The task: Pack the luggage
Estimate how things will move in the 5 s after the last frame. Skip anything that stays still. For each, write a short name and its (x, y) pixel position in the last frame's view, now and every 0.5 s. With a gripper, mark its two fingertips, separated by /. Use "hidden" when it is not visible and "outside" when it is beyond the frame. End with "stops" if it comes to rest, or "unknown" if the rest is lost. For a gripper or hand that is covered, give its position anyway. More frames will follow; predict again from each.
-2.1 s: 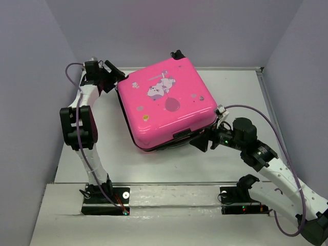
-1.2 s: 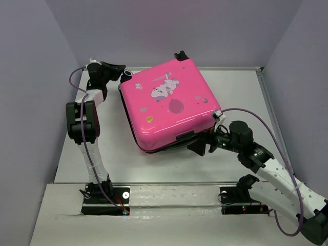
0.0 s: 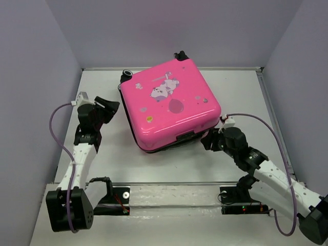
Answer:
pink hard-shell suitcase: (168, 106) (168, 105) (168, 105) (185, 111) (188, 113) (188, 113) (190, 114) (179, 109) stops
robot's left gripper: (113, 109)/(118, 102) (127, 129)/(131, 126) (129, 127)/(132, 124) (142, 128)/(144, 126) (136, 126)/(141, 123) (135, 117)/(141, 112) (139, 126)/(145, 121) (147, 139)/(158, 136) (124, 98)/(136, 93) (123, 116)/(132, 107) (127, 113)/(132, 103)
robot's right gripper: (201, 139)/(209, 138) (199, 131)/(203, 131) (197, 135)/(197, 135) (157, 159)/(157, 159) (146, 162)/(149, 158) (181, 106)/(198, 104) (211, 84)/(225, 89) (177, 63)/(186, 65) (186, 41)/(194, 44) (195, 99)/(201, 96) (184, 120)/(193, 116)

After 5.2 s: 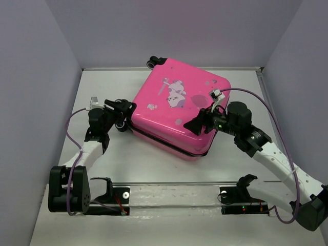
pink hard-shell suitcase: (178, 108) (177, 106) (178, 107) (178, 107) (178, 106) (177, 103) (175, 99) stops
robot's left gripper: (128, 109)/(130, 102) (126, 100)/(128, 94) (124, 96)/(126, 90) (123, 106)/(125, 100) (120, 102)/(125, 91) (109, 98)/(117, 91) (136, 133)/(138, 132) (155, 141)/(157, 140) (160, 138)/(162, 137) (164, 137)/(166, 136) (169, 130)/(171, 130)
robot's right gripper: (183, 124)/(191, 120) (183, 128)/(192, 121) (190, 128)/(198, 123) (205, 149)/(207, 148) (199, 150)/(203, 150) (198, 145)/(198, 145) (196, 137)/(201, 136) (193, 140)/(197, 139) (191, 139)/(195, 138) (192, 138)/(193, 137) (190, 143)/(190, 143)

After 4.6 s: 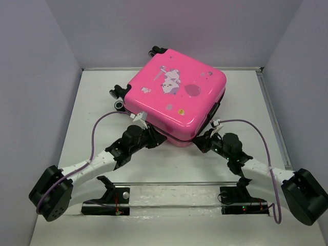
pink hard-shell suitcase: (174, 98) (175, 96) (176, 94) (176, 92) (176, 92) (176, 92) (177, 92) (171, 97) (164, 101) (167, 99) (167, 99)
robot's left gripper: (164, 137)/(166, 136) (170, 131)/(172, 131) (176, 133)/(178, 133) (156, 111)/(167, 108) (121, 84)/(130, 74) (126, 78)/(134, 68) (130, 74)/(133, 67) (121, 87)/(123, 79) (111, 107)/(114, 100) (115, 106)/(118, 99) (115, 107)/(118, 99)
robot's right gripper: (192, 138)/(192, 138) (191, 145)/(191, 145) (179, 144)/(179, 144) (171, 140)/(171, 140) (176, 152)/(186, 150) (179, 158)/(190, 156) (192, 147)/(205, 149) (211, 127)/(213, 128) (206, 104)/(212, 106) (196, 138)/(197, 138) (193, 143)/(201, 142)

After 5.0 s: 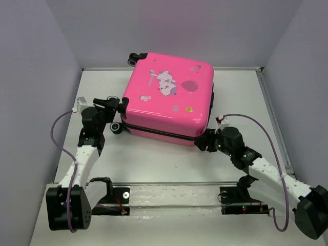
pink hard-shell suitcase: (167, 99) (167, 99) (168, 99) (167, 99) (166, 98) (165, 97) (191, 102) (190, 105) stops
robot's left gripper: (116, 107)/(118, 100) (116, 107)/(118, 100) (116, 108)/(118, 100) (115, 106)/(118, 99) (114, 105)/(116, 98) (113, 104)/(115, 97) (139, 113)/(142, 107) (137, 117)/(141, 112) (149, 124)/(149, 124) (139, 95)/(146, 91) (139, 93)/(149, 87)
robot's right gripper: (194, 142)/(201, 141) (194, 140)/(196, 139) (191, 143)/(191, 143) (194, 141)/(194, 141) (192, 139)/(192, 139) (186, 140)/(186, 140) (180, 144)/(180, 144) (146, 139)/(146, 139) (147, 140)/(161, 130) (222, 97)/(224, 98) (219, 100)/(233, 107)

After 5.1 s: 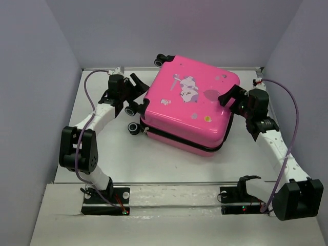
pink hard-shell suitcase: (189, 105) (184, 102) (178, 103) (178, 103) (178, 103) (178, 102) (178, 101) (178, 101) (178, 100) (179, 99) (189, 89)
robot's left gripper: (140, 94)/(149, 88) (148, 124)/(158, 120) (155, 131)/(167, 132) (169, 144)/(179, 151) (177, 148)/(188, 155) (181, 148)/(188, 151) (184, 146)/(191, 148) (185, 146)/(192, 148) (185, 144)/(192, 145) (189, 142)/(195, 143) (206, 129)/(213, 127)
robot's right gripper: (218, 97)/(231, 104) (206, 66)/(217, 71) (180, 51)/(190, 53) (200, 90)/(206, 89) (198, 138)/(208, 137) (193, 146)/(200, 146) (193, 146)/(198, 145) (193, 147)/(198, 145) (193, 142)/(195, 141) (192, 145)/(192, 145) (189, 136)/(189, 136)

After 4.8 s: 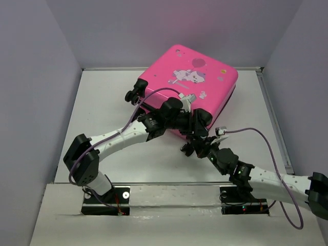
pink hard-shell suitcase: (188, 91) (192, 86) (190, 90) (189, 91) (189, 91) (189, 90) (189, 90) (203, 97) (198, 99) (196, 98) (189, 96)
robot's left gripper: (201, 132)/(208, 132) (214, 124)/(221, 122) (208, 123)/(223, 125) (119, 91)/(135, 89) (128, 104)/(143, 104) (134, 104)/(147, 103) (138, 101)/(146, 101) (160, 118)/(167, 116) (154, 122)/(160, 120) (151, 122)/(157, 120) (158, 127)/(163, 125)
robot's right gripper: (190, 142)/(190, 142) (184, 125)/(184, 125) (181, 129)/(181, 129) (185, 135)/(185, 135) (185, 134)/(185, 134) (185, 134)/(185, 134) (182, 132)/(182, 132) (134, 136)/(134, 136) (148, 145)/(148, 145) (186, 147)/(201, 149) (193, 130)/(207, 130)

